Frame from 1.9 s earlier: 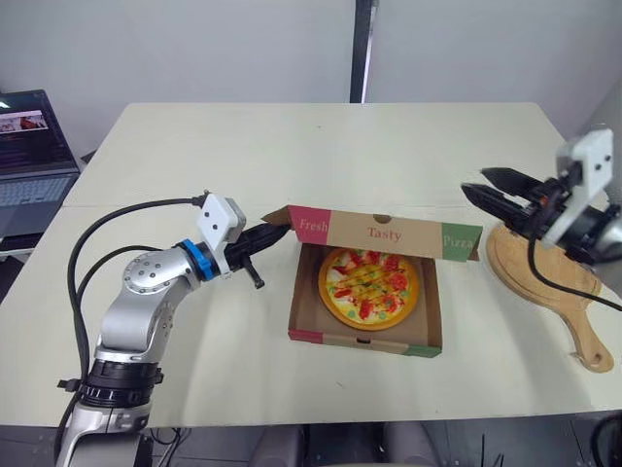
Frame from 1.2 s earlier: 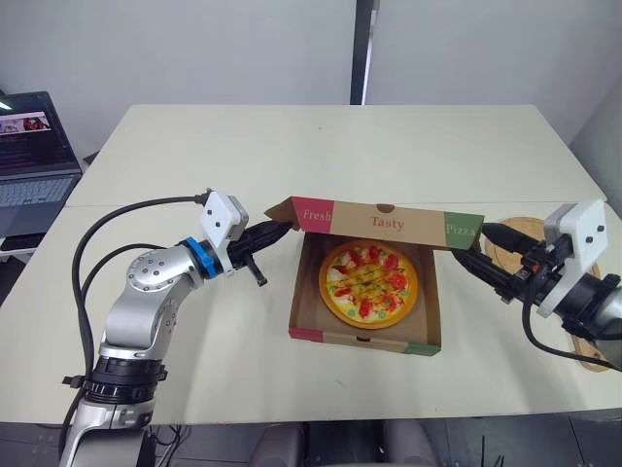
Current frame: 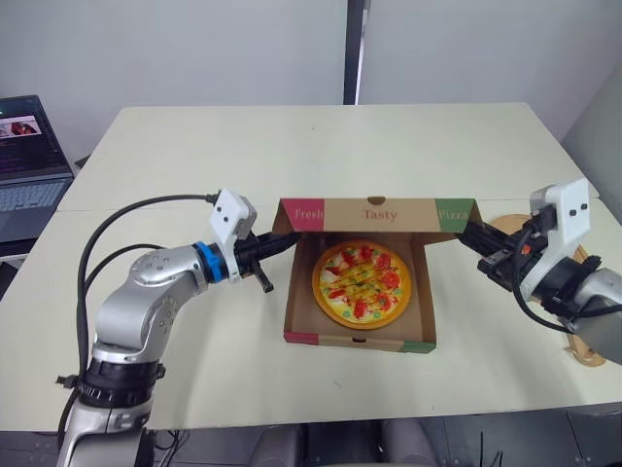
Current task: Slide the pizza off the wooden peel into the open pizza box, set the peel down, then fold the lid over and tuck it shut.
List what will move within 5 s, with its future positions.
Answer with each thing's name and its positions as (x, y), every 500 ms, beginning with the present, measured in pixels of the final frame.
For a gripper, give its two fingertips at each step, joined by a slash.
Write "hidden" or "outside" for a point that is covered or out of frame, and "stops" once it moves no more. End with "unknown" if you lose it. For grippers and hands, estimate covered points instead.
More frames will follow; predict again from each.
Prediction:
cardboard pizza box: (365, 270) (356, 279) (355, 279) (353, 279) (350, 277) (343, 281) (335, 282) stops
toy pizza: (361, 284) (357, 285) (356, 285) (354, 285) (352, 285) (346, 285) (340, 285) stops
left gripper: (301, 235)/(297, 233) (295, 254)/(291, 249) (276, 257)/(258, 237) (281, 243)/(267, 225) (274, 240)/(269, 235) (275, 258)/(270, 252) (272, 265)/(266, 258) (266, 272)/(253, 255) (265, 268)/(231, 230) (259, 253)/(251, 239) (258, 258)/(251, 248)
right gripper: (455, 232)/(460, 223) (438, 253)/(444, 243) (437, 252)/(443, 243) (434, 250)/(440, 241) (427, 245)/(433, 236) (421, 263)/(427, 253) (412, 268)/(418, 258) (410, 267)/(416, 258) (411, 264)/(417, 254) (409, 264)/(415, 255) (405, 275)/(411, 266)

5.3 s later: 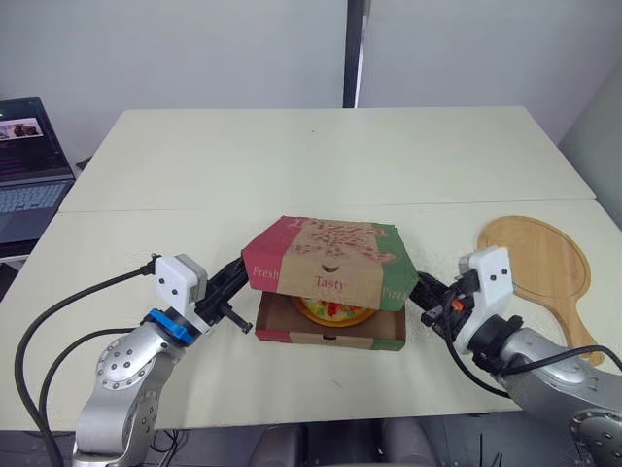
left gripper: (257, 261)/(251, 254) (260, 261)/(255, 254) (262, 264)/(257, 257) (242, 247)/(222, 233) (260, 243)/(242, 229) (309, 255)/(307, 249) (319, 263)/(316, 258) (325, 269)/(322, 264) (325, 274)/(322, 269) (325, 279)/(322, 274) (324, 280)/(321, 275)
right gripper: (402, 282)/(408, 272) (432, 311)/(457, 293) (422, 230)/(426, 225) (411, 242)/(415, 238) (410, 253)/(414, 249) (418, 266)/(421, 261) (411, 284)/(413, 279) (401, 298)/(403, 292) (398, 308)/(400, 299) (396, 318)/(398, 306) (409, 314)/(419, 293)

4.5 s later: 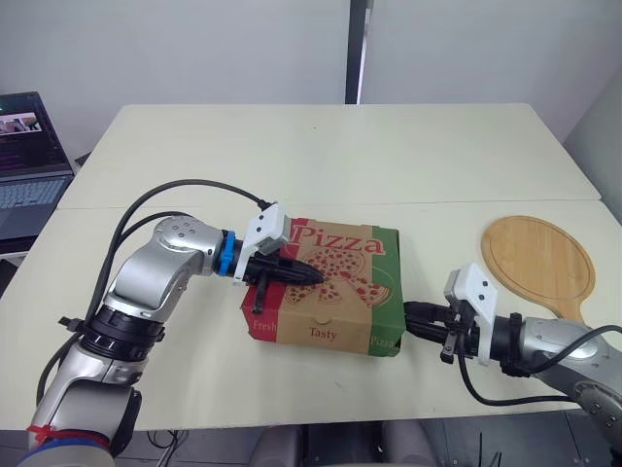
cardboard pizza box: (325, 288) (323, 289) (323, 290) (321, 284) (320, 280) (320, 280) (321, 279) (320, 279) (316, 279) (315, 278) (322, 281)
left gripper: (325, 279)/(322, 274) (324, 280)/(321, 275) (324, 280)/(321, 275) (325, 280)/(322, 275) (325, 280)/(322, 275) (322, 282)/(319, 277) (320, 284)/(317, 279) (320, 283)/(317, 279) (295, 266)/(291, 261) (252, 293)/(249, 288) (243, 292)/(240, 288)
right gripper: (396, 318)/(398, 306) (409, 314)/(419, 293) (393, 340)/(408, 295) (376, 338)/(393, 287) (371, 325)/(390, 277) (367, 324)/(387, 275) (363, 320)/(380, 274) (354, 305)/(362, 282) (346, 295)/(348, 288) (344, 295)/(347, 290) (342, 300)/(345, 295)

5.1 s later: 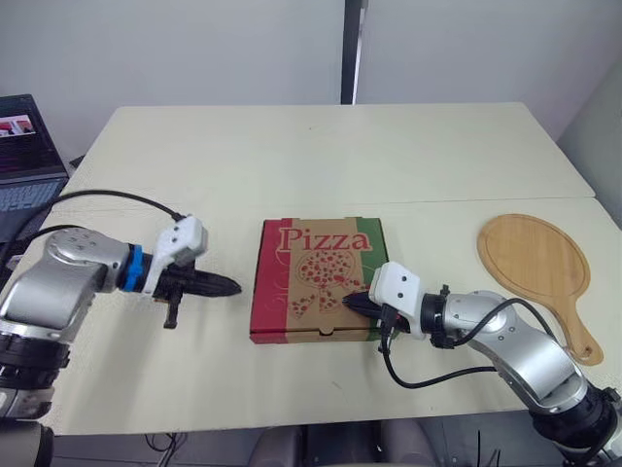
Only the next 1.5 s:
left gripper: (242, 290)/(239, 286) (270, 291)/(267, 287) (258, 277)/(255, 273) (258, 279)/(255, 274)
right gripper: (342, 302)/(345, 297) (344, 302)/(347, 297) (390, 282)/(394, 277) (403, 282)/(406, 277)

